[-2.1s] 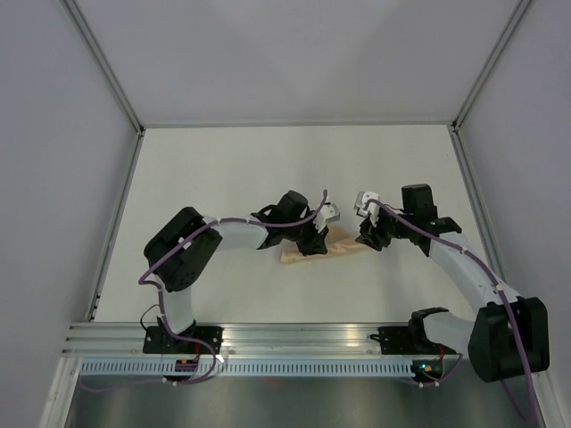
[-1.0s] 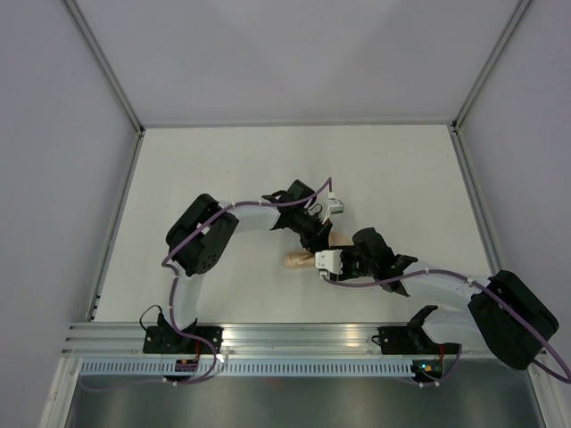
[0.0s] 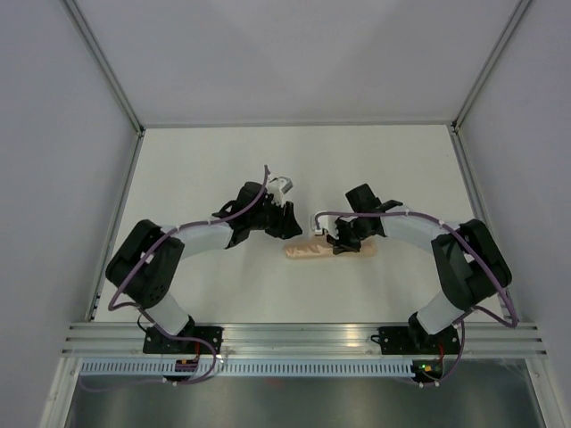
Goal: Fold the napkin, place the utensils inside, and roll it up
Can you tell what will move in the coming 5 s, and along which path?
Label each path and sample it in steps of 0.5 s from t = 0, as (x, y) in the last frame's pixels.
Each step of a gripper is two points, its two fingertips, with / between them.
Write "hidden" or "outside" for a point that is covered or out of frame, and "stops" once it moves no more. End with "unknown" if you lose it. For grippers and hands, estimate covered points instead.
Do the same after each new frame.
peach cloth napkin: (331, 249) (329, 251) (327, 252) (327, 253) (327, 255) (327, 256) (325, 255) (324, 256) (323, 259) (322, 262) (320, 264)
robot's left gripper: (293, 227)/(301, 231) (300, 236)/(311, 249) (320, 244)/(326, 262) (328, 252)/(330, 264) (328, 253)/(330, 260) (329, 257)/(330, 261) (326, 255)/(327, 259) (327, 257)/(328, 259) (327, 264)/(328, 266) (324, 261)/(327, 266) (289, 225)/(299, 233)
robot's right gripper: (334, 250)/(334, 250) (330, 251)/(330, 251) (330, 256)/(330, 256) (330, 257)/(330, 257) (331, 259)/(330, 256) (338, 246)/(338, 226) (350, 244)/(357, 218) (340, 272)/(342, 244) (333, 269)/(332, 252) (332, 265)/(332, 262) (331, 267)/(331, 264)

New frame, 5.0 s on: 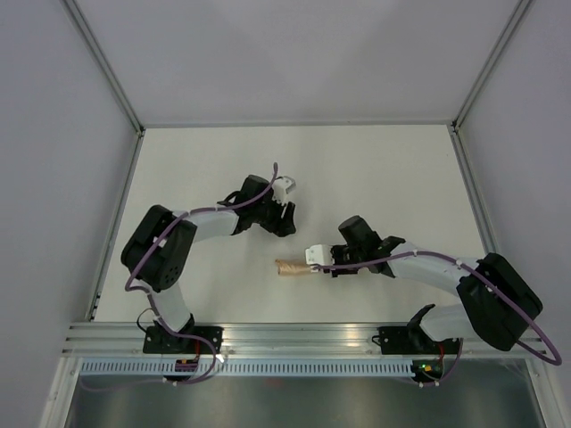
peach cloth napkin: (320, 264) (320, 256) (321, 254) (321, 253) (322, 253) (322, 254) (323, 254) (325, 251) (322, 244) (329, 239) (332, 231)
robot's left gripper: (284, 223)/(296, 230) (261, 197)/(278, 204) (284, 218)/(300, 234) (314, 242)/(322, 263) (320, 247)/(324, 267) (322, 249)/(324, 258) (324, 250)/(325, 256) (324, 247)/(326, 252) (323, 243)/(325, 247) (329, 239)/(333, 242) (330, 229)/(336, 230)
robot's right gripper: (331, 267)/(331, 264) (329, 256)/(328, 254) (328, 255)/(327, 253) (328, 256)/(327, 255) (328, 256)/(327, 255) (328, 257)/(328, 256) (331, 258)/(330, 247) (338, 226)/(343, 213) (372, 192)/(384, 183) (379, 200)/(394, 191) (380, 201)/(395, 193)

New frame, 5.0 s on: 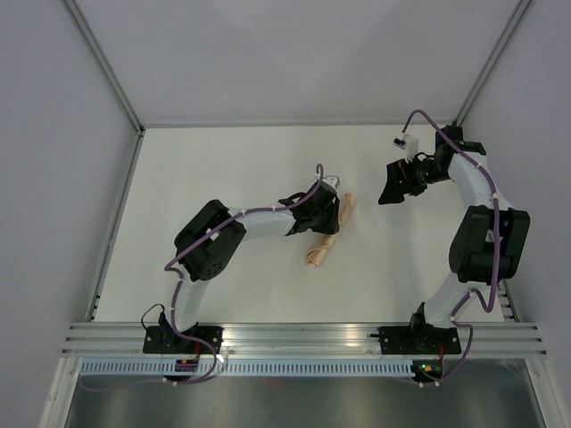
peach cloth napkin: (332, 230) (320, 221) (318, 219) (317, 220) (316, 220) (314, 221) (312, 221) (309, 222) (306, 223) (302, 224) (300, 225)
robot's left gripper: (330, 229)/(336, 230) (316, 219)/(325, 218) (313, 218)/(323, 215) (313, 218)/(323, 215) (312, 218)/(322, 215) (310, 219)/(321, 215) (307, 219)/(319, 216) (305, 219)/(317, 217) (301, 220)/(315, 217) (300, 221)/(307, 220) (295, 221)/(307, 220)
robot's right gripper: (380, 201)/(395, 193) (380, 201)/(396, 193) (379, 201)/(395, 193) (379, 202)/(395, 194) (378, 206)/(394, 198) (378, 206)/(394, 199) (380, 208)/(390, 204) (382, 208)/(388, 206) (383, 210)/(386, 209) stops

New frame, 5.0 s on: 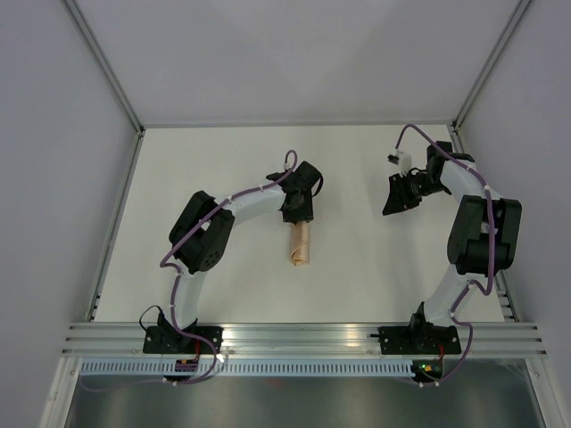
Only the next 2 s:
robot's left gripper: (296, 221)/(307, 221) (294, 221)/(303, 221) (292, 220)/(303, 219) (287, 220)/(302, 220) (287, 213)/(305, 214)

